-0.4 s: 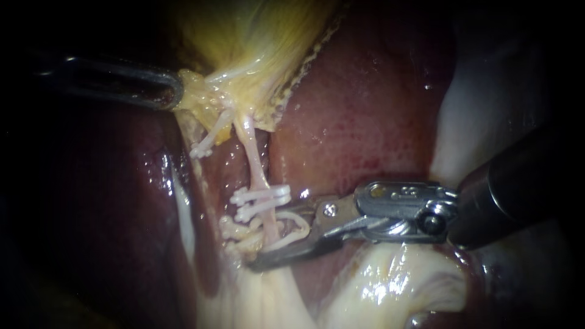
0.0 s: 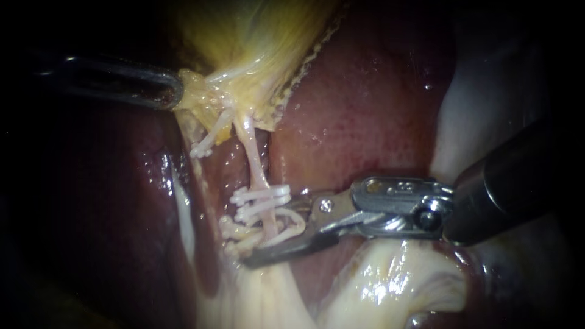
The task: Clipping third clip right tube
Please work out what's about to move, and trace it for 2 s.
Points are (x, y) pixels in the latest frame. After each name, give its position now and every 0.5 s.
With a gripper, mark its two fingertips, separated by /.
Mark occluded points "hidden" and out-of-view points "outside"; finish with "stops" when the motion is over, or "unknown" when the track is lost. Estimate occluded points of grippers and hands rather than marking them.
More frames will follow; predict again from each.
white surgical clip: (274, 228) (267, 174) (260, 153) (247, 153) (229, 151)
right clip applier: (242, 262)/(249, 217) (229, 202)/(239, 159) (220, 178)/(229, 135) (208, 177)/(211, 133) (186, 168)/(190, 145)

